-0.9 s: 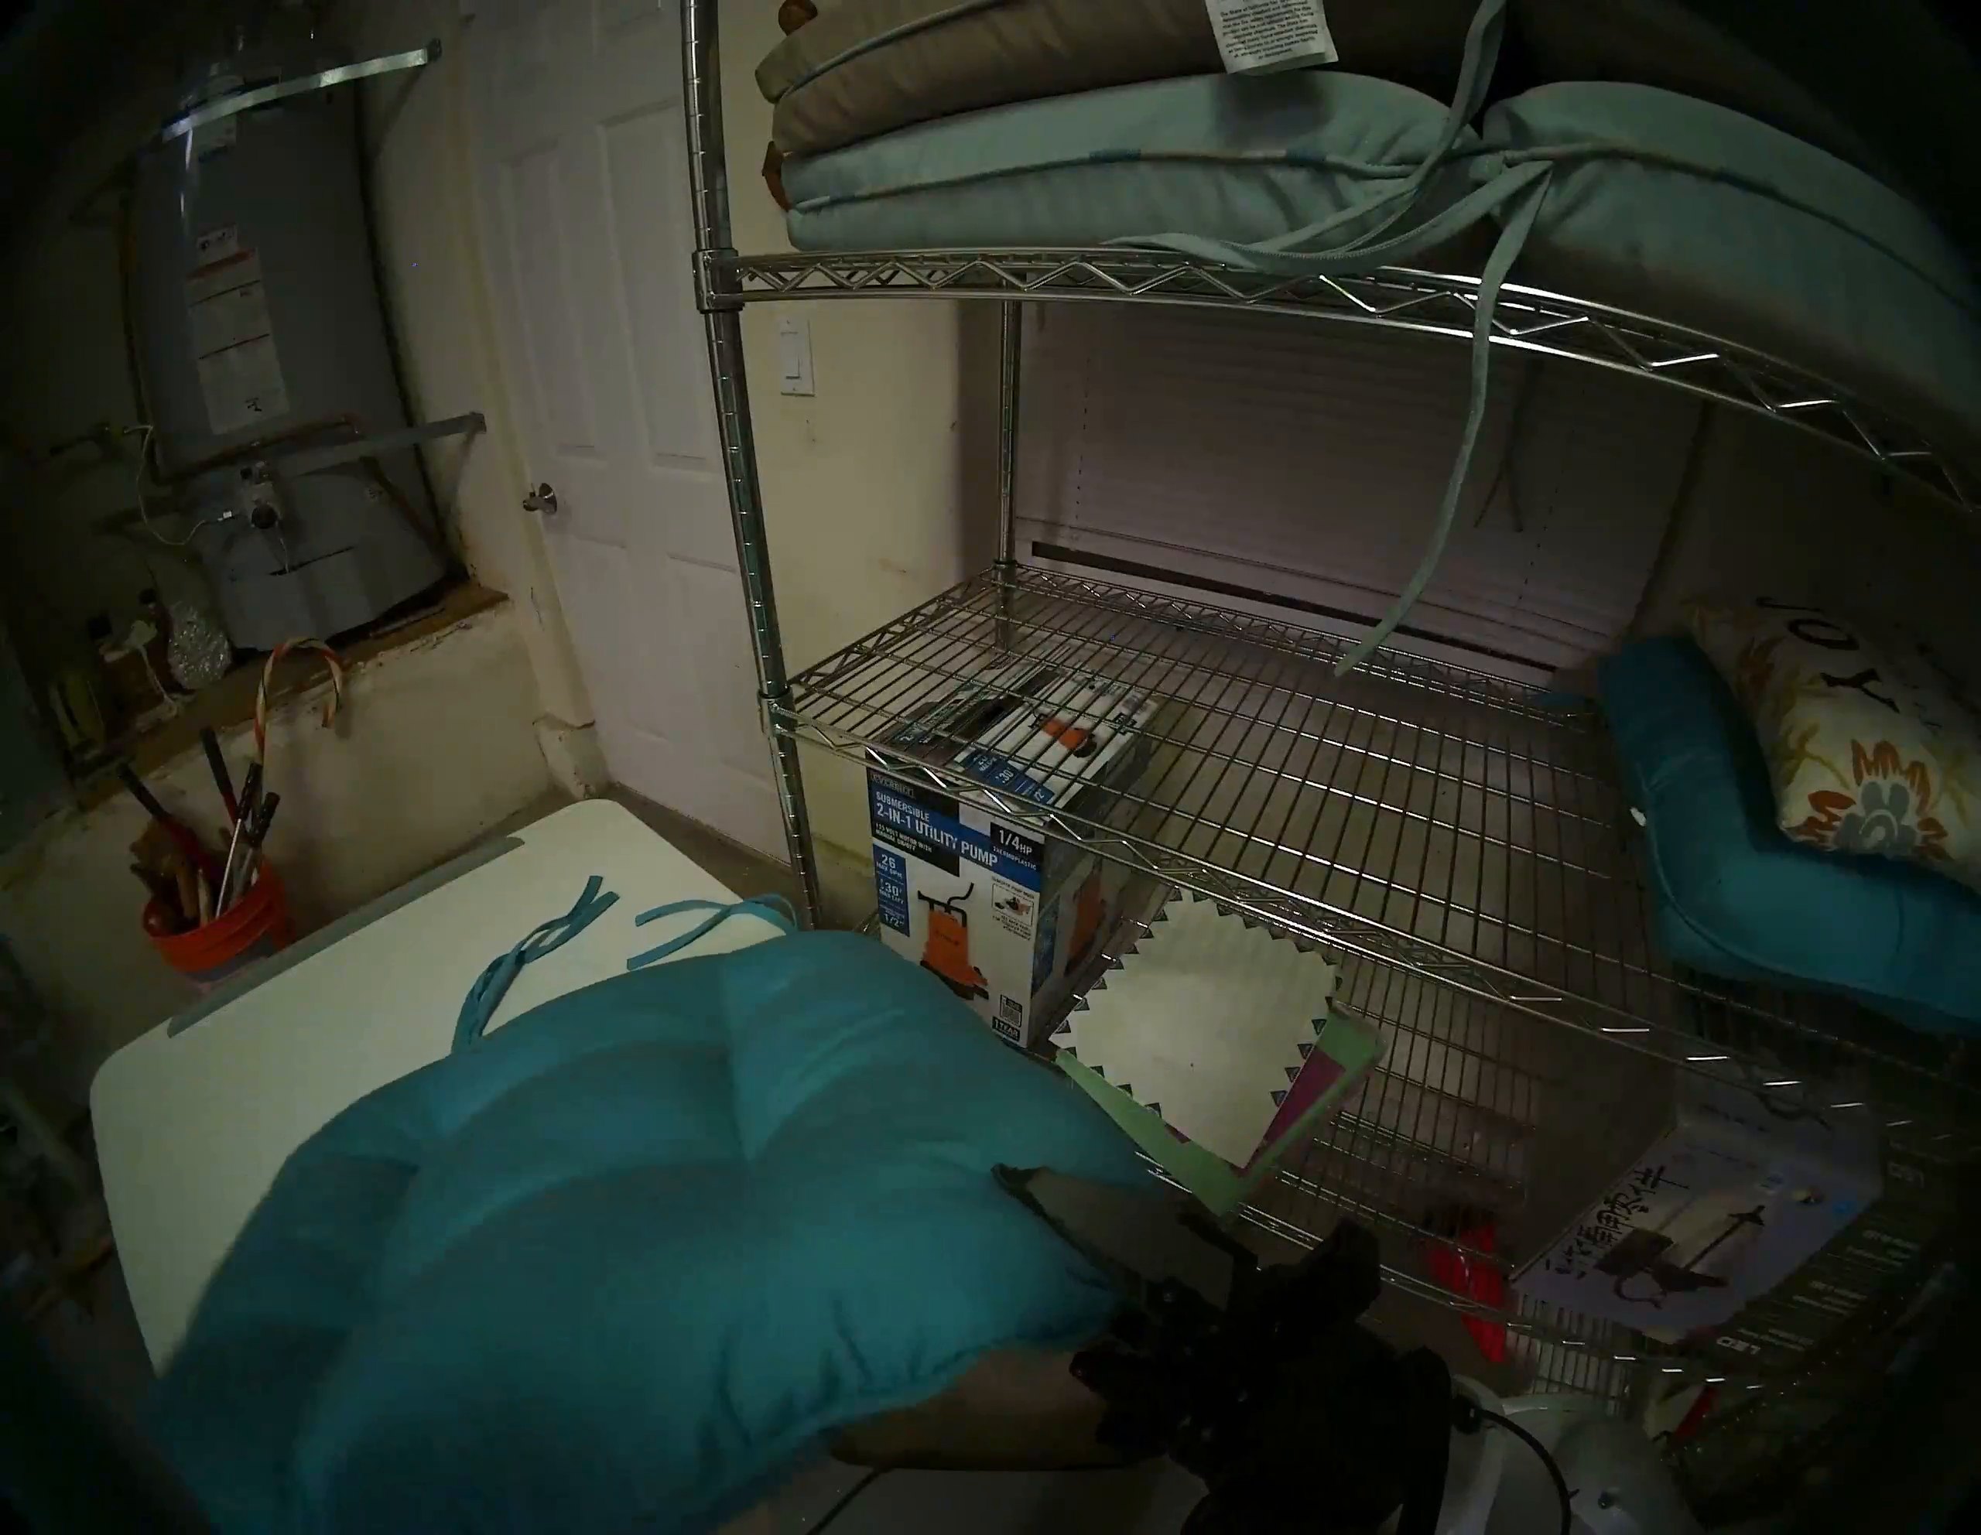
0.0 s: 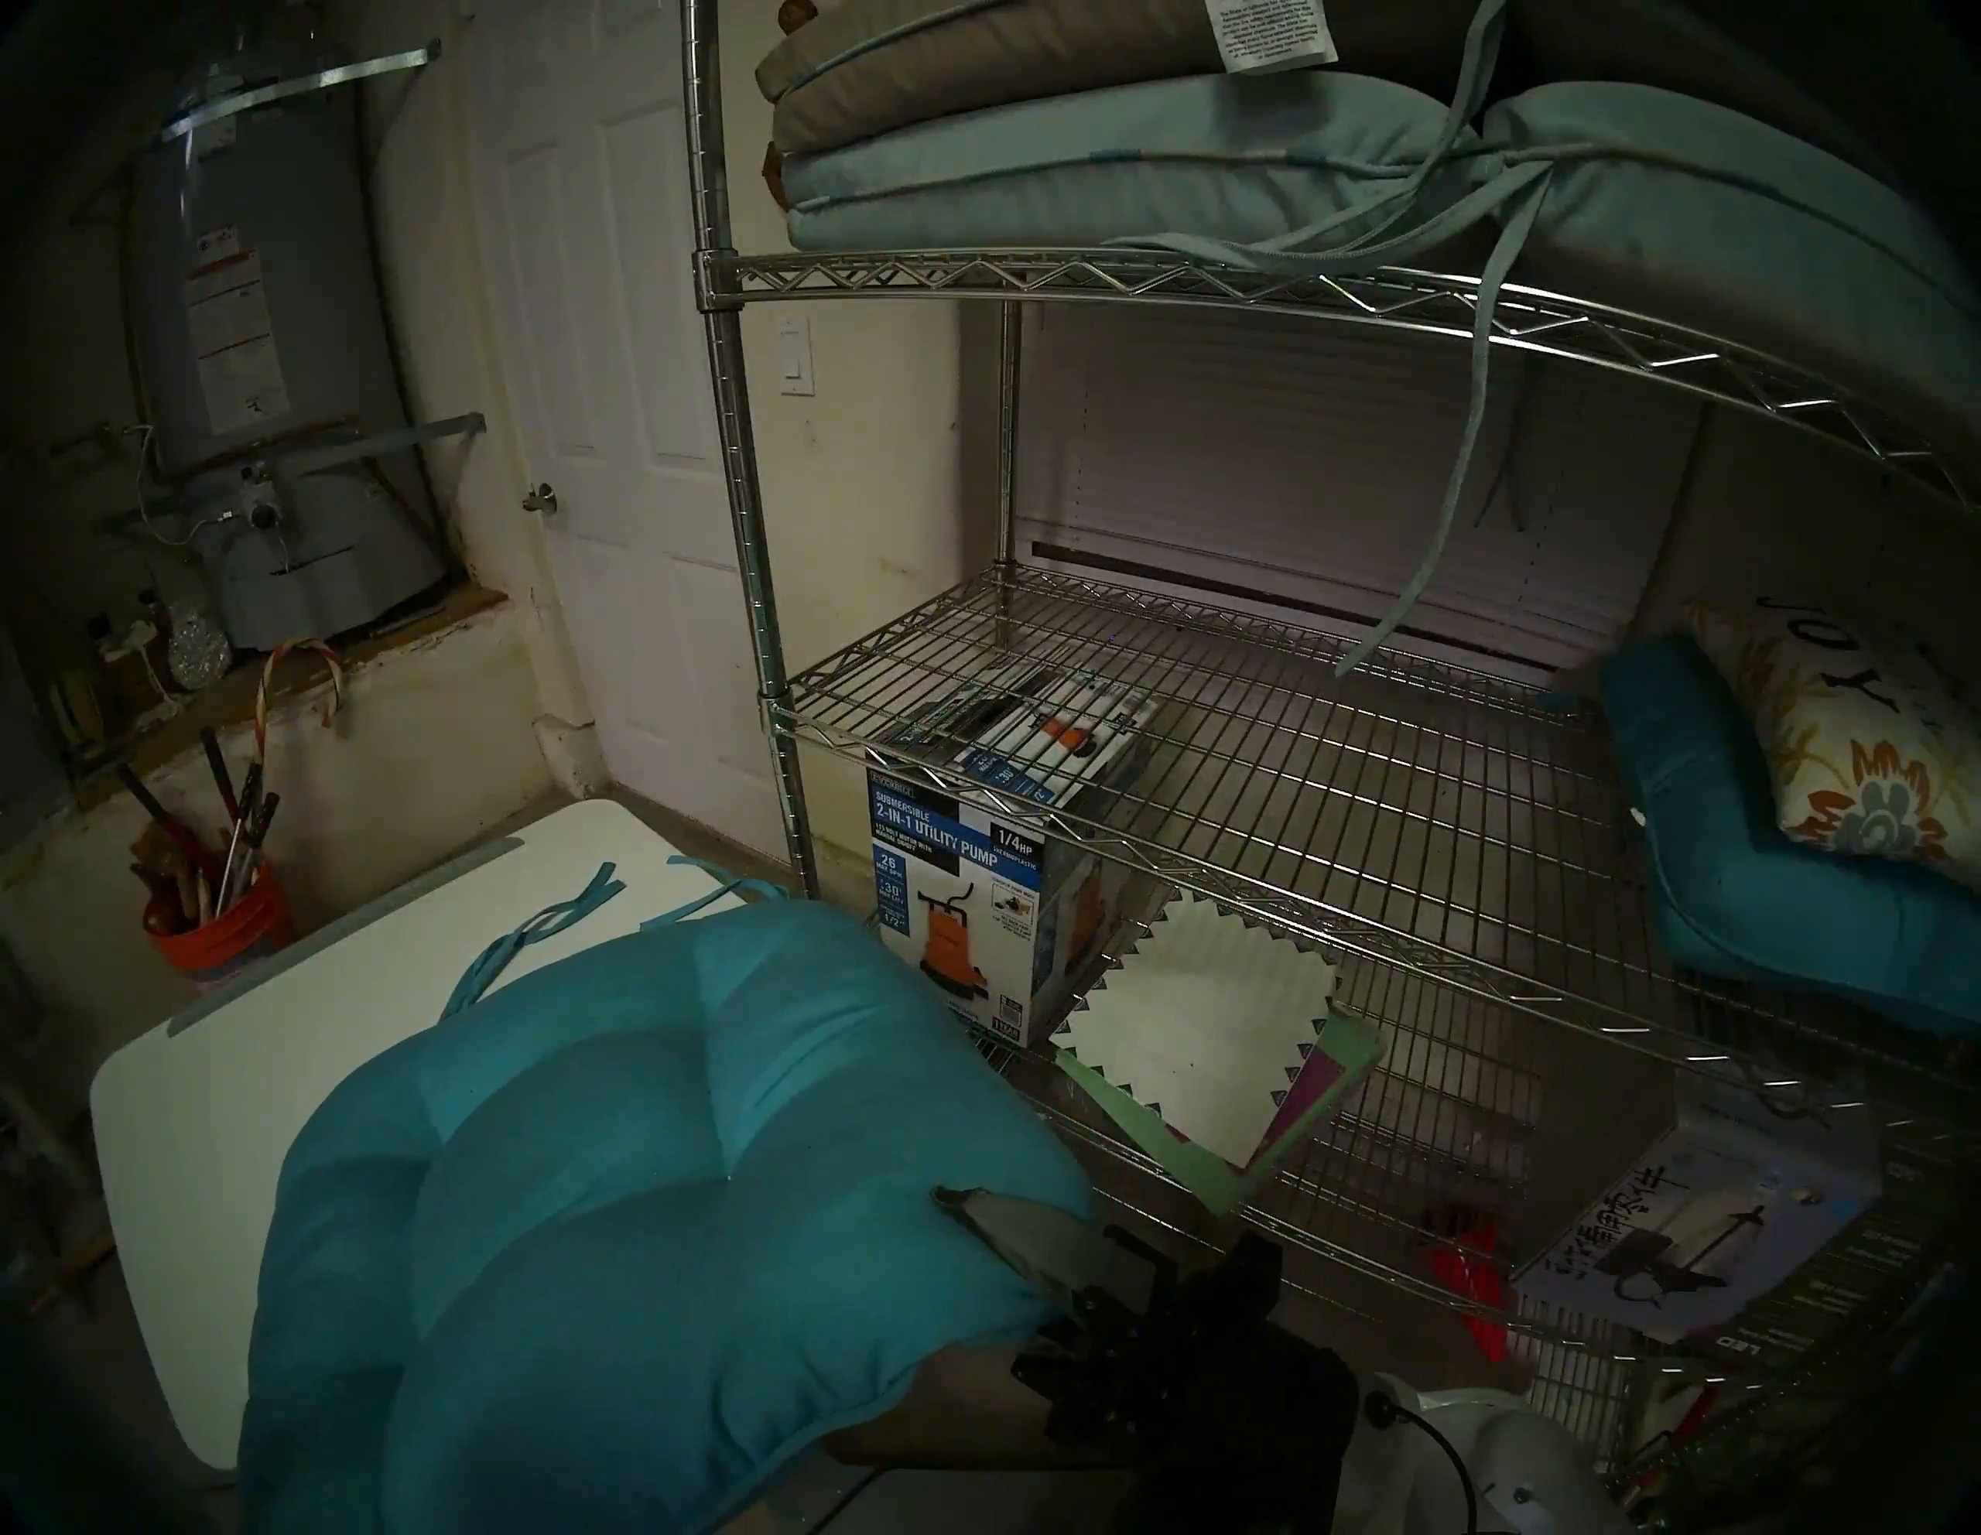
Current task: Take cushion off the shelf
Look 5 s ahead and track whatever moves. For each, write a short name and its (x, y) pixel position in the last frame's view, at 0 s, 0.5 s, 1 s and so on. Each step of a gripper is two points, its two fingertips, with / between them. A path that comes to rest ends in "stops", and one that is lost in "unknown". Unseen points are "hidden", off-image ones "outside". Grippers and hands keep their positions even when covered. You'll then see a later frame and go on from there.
teal tufted cushion: (635, 1232) (597, 1210) (565, 1204) (531, 1193) (496, 1176) (460, 1158) (427, 1136) (396, 1112) (375, 1089) (370, 1073) (372, 1063)
robot's right gripper: (962, 1191)/(944, 1216) (888, 1215)/(874, 1239) (834, 1234)/(824, 1257) (784, 1240)/(777, 1261) (732, 1220)/(728, 1240) (687, 1174)/(685, 1194) (646, 1159)/(648, 1178) (603, 1134)/(607, 1152) (583, 1094)/(587, 1110) (585, 1056)/(592, 1072) (597, 1019)/(604, 1034)

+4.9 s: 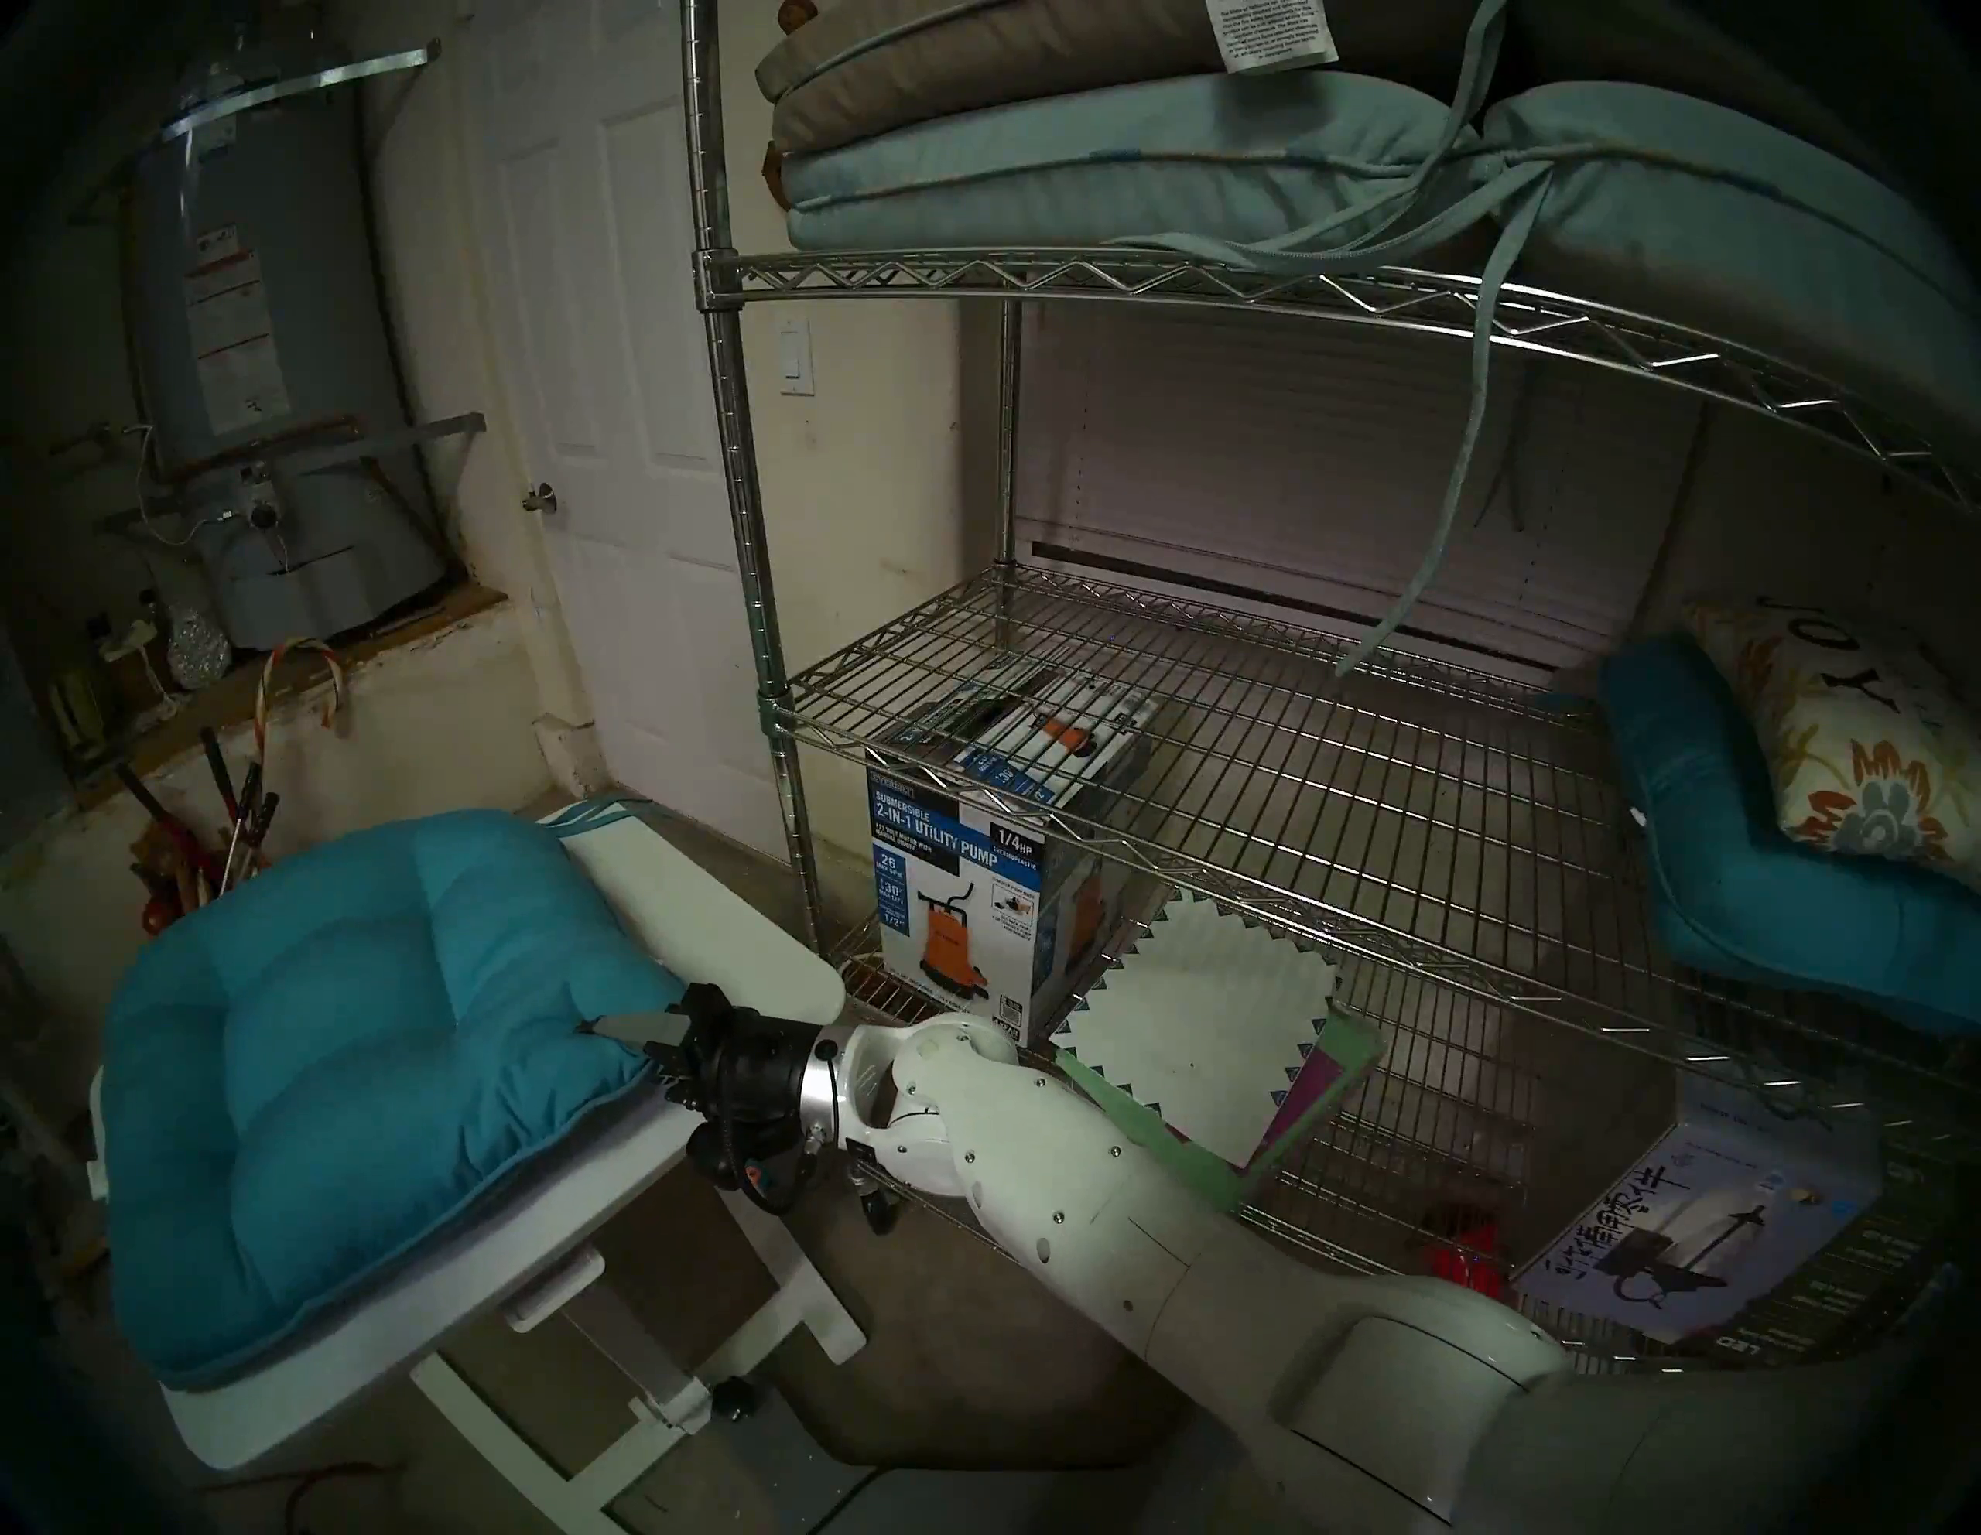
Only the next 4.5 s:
robot's right gripper: (594, 1027)/(601, 1042) (604, 996)/(612, 1010) (611, 969)/(634, 1030) (681, 968)/(695, 1026) (749, 938)/(754, 996) (829, 943)/(822, 1001) (910, 910)/(884, 970) (959, 905)/(909, 966) (1010, 898)/(932, 962) (1055, 924)/(958, 988)

